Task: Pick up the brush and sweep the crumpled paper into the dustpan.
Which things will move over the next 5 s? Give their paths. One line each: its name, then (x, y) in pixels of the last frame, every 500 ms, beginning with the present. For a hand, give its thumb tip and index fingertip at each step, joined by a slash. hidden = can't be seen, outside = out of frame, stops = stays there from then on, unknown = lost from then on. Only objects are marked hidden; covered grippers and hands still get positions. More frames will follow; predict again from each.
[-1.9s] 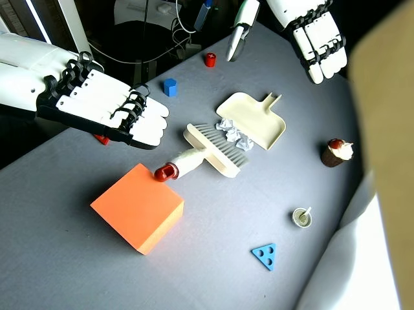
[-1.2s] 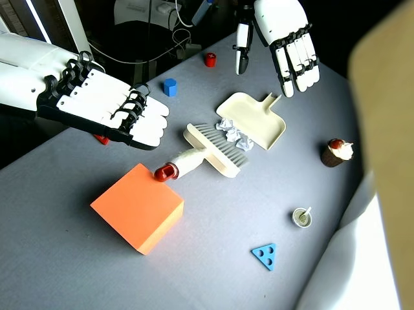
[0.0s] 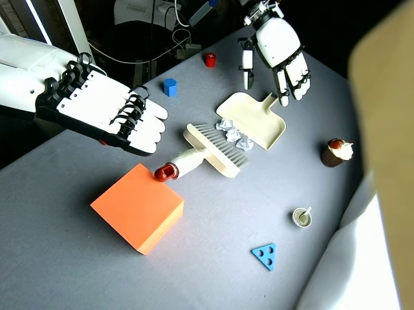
left robot hand: (115, 116)/(166, 116) (115, 115)/(167, 114) (116, 114)/(168, 112) (117, 115)/(169, 112) (119, 122)/(173, 115) (122, 128)/(178, 118) (123, 128)/(183, 105) (124, 116)/(188, 68) (131, 127)/(193, 90) (138, 139)/(198, 112) (153, 152)/(212, 134)
right robot hand: (248, 88)/(285, 105) (246, 92)/(281, 108) (246, 95)/(278, 110) (246, 96)/(276, 112) (253, 96)/(275, 109) (259, 96)/(275, 107) (263, 98)/(275, 106) (264, 101)/(276, 109) (265, 101)/(278, 109) (267, 102)/(280, 110) (268, 102)/(281, 111)

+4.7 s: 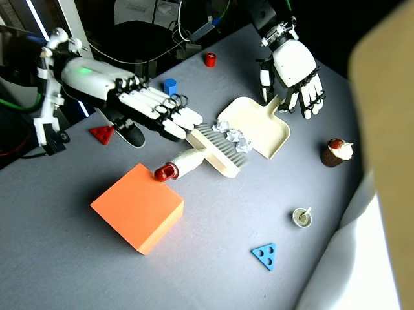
cream brush with red handle tip: (206, 154) (206, 154) (206, 154) (206, 154) (206, 154) (206, 154) (200, 150) (193, 146) (195, 140) (210, 133) (221, 126)
cream dustpan: (256, 126) (254, 126) (253, 124) (251, 121) (250, 121) (249, 121) (248, 121) (248, 122) stops
left robot hand: (140, 143)/(201, 120) (161, 158)/(220, 143) (170, 160)/(231, 150) (175, 160)/(236, 154) (177, 160)/(231, 158) (179, 160)/(225, 162) (176, 164)/(216, 164) (171, 170)/(208, 164) (179, 168)/(210, 160) (205, 164)/(225, 153) (216, 153)/(235, 144)

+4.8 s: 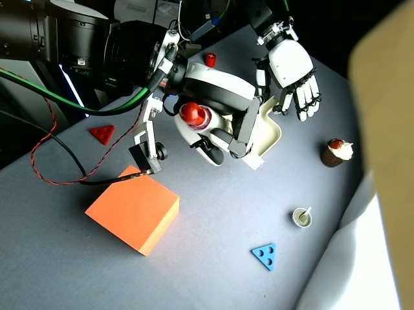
cream brush with red handle tip: (222, 132) (218, 127) (217, 132) (225, 125) (233, 119) (228, 122) (232, 123) (236, 118) (225, 120) (206, 130) (188, 133)
left robot hand: (219, 163)/(240, 152) (212, 154)/(230, 146) (212, 159)/(230, 151) (222, 150)/(238, 143) (233, 142)/(246, 135) (230, 149)/(242, 140) (234, 150)/(245, 140) (237, 143)/(249, 134) (226, 147)/(239, 138) (204, 160)/(221, 150) (182, 162)/(200, 154)

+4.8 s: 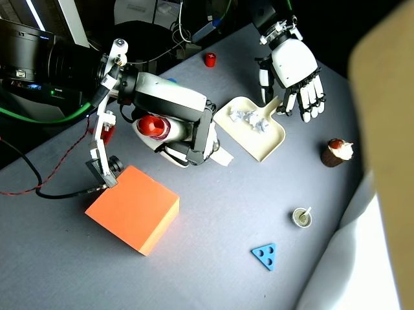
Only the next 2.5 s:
cream brush with red handle tip: (192, 137) (182, 128) (168, 134) (157, 140) stops
left robot hand: (185, 165)/(204, 156) (177, 157)/(193, 151) (148, 158)/(187, 155) (123, 158)/(180, 158) (116, 158)/(169, 154) (108, 158)/(158, 151)
right robot hand: (267, 103)/(279, 112) (265, 105)/(285, 120) (263, 103)/(294, 122) (261, 102)/(301, 123) (260, 99)/(303, 121) (259, 97)/(304, 120)

